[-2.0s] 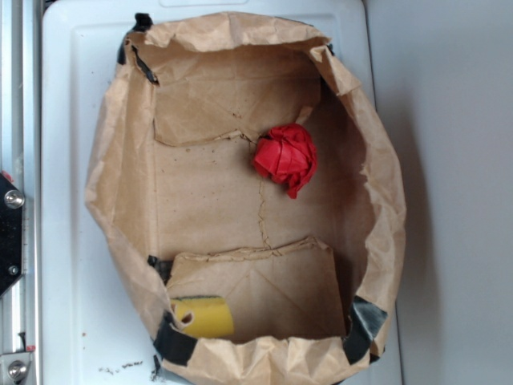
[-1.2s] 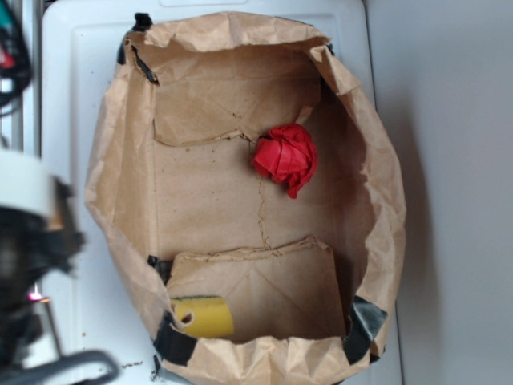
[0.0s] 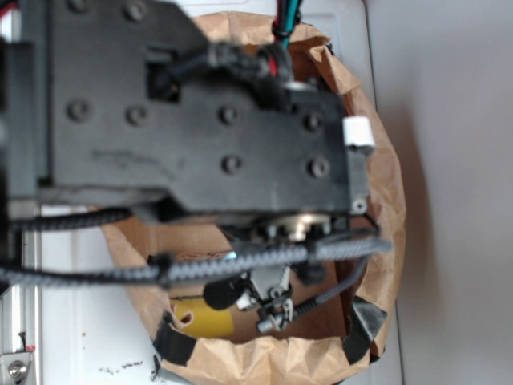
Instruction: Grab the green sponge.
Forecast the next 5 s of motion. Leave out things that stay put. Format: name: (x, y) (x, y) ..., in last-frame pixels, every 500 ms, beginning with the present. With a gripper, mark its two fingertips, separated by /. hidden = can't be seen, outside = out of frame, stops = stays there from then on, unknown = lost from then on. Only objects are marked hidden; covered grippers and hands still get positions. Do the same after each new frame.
black robot gripper: (224, 183)/(243, 258) (224, 183)/(244, 260) (224, 183)/(244, 260) (226, 173)/(259, 234) (210, 171)/(239, 231) (202, 176)/(227, 237) (210, 177)/(232, 237) (211, 179)/(230, 240) (204, 184)/(221, 246) (186, 193)/(200, 255) (141, 208)/(155, 270)

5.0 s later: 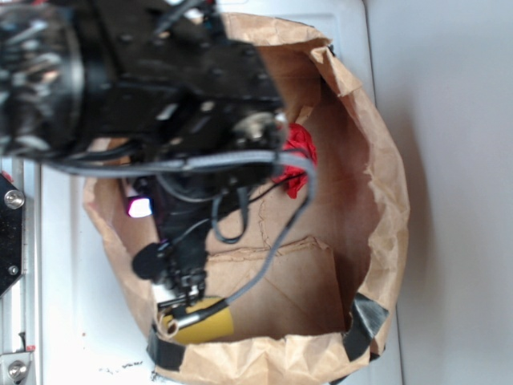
black robot gripper: (141, 208)/(155, 270) (130, 210)/(146, 273) (143, 208)/(160, 269) (161, 204)/(180, 263) (143, 210)/(165, 269) (117, 220)/(142, 277) (158, 230)/(186, 285) (213, 238)/(244, 290) (262, 234)/(293, 285) (282, 232)/(311, 282) (282, 232)/(311, 282)

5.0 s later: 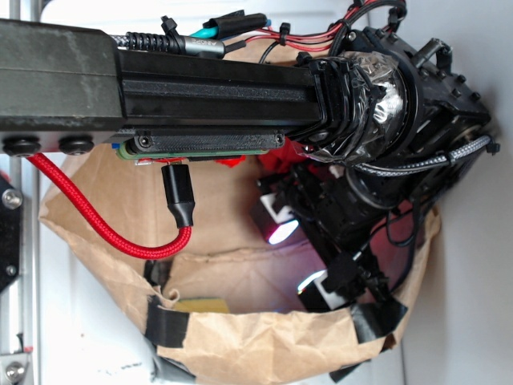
crumpled red paper ball: (285, 156) (285, 156) hidden hidden hidden hidden (266, 154) (266, 154) (266, 154) hidden hidden
black robot gripper: (282, 232)/(311, 282) (273, 232)/(297, 283) (238, 240)/(257, 296) (216, 244)/(231, 302) (208, 247)/(220, 305) (190, 247)/(199, 304) (159, 242)/(167, 300) (162, 250)/(171, 308) (175, 261)/(184, 319) (179, 268)/(192, 324) (176, 271)/(195, 323)

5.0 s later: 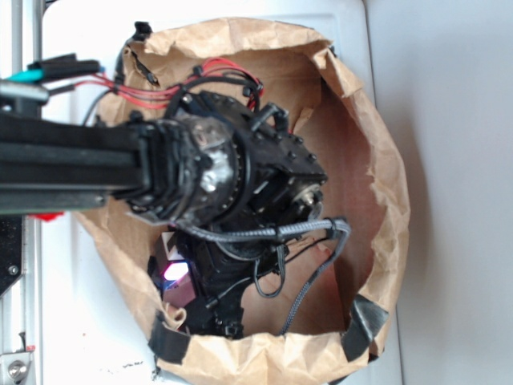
black robot gripper: (176, 271)/(195, 323) (177, 273)/(194, 320) (178, 277)/(193, 315) (186, 281)/(196, 307) (199, 286)/(203, 298) (197, 278)/(204, 306) (195, 266)/(204, 318) (193, 266)/(203, 322) (206, 272)/(219, 326) (218, 282)/(231, 325) (219, 294)/(228, 321)

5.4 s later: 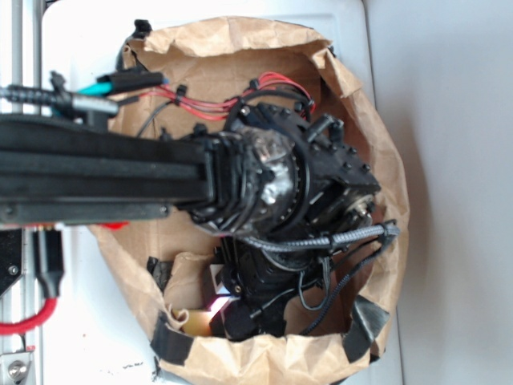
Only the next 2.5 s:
yellow and green sponge: (210, 326) (200, 322) (197, 302) (209, 269) (229, 232) (240, 208)
black robot gripper: (220, 303)/(225, 318) (208, 300)/(213, 315) (205, 283)/(209, 297) (215, 253)/(217, 266) (228, 222)/(229, 235) (237, 196)/(239, 209)

